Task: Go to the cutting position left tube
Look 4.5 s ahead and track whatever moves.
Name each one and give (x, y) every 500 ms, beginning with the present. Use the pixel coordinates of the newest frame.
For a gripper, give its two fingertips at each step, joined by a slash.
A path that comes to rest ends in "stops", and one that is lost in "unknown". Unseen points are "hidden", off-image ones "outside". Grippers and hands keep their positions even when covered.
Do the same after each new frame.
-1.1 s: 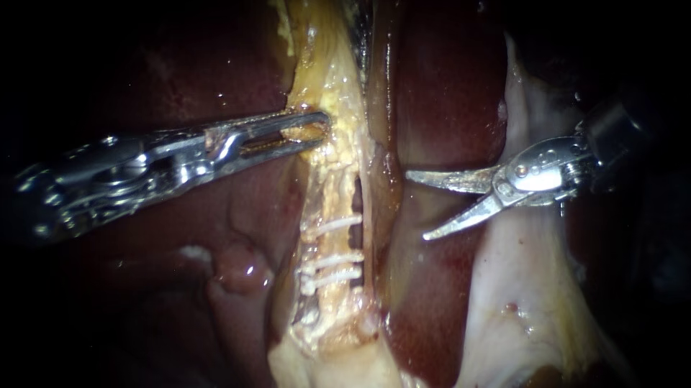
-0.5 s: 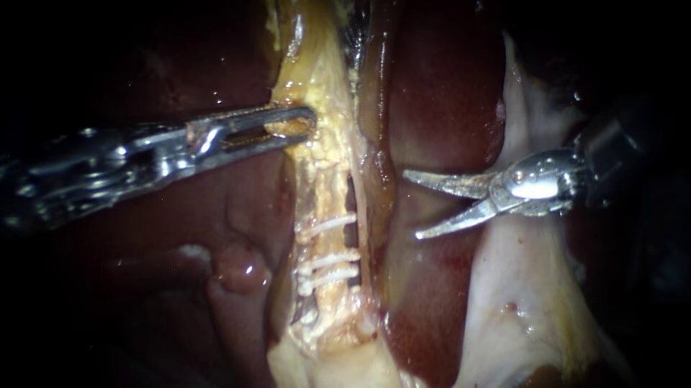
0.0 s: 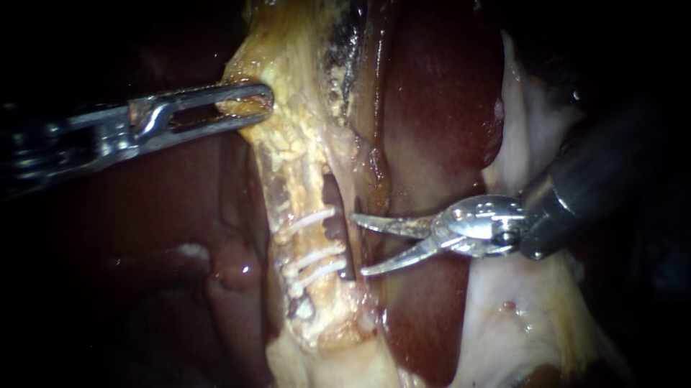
right gripper: (353, 218)/(362, 272) (336, 224)/(340, 271) (323, 218)/(326, 260) (315, 229)/(311, 269) (306, 238)/(300, 278) (296, 243)/(290, 284) (283, 243)/(278, 282) (264, 244)/(263, 277) (245, 248)/(251, 278) (241, 248)/(249, 276)

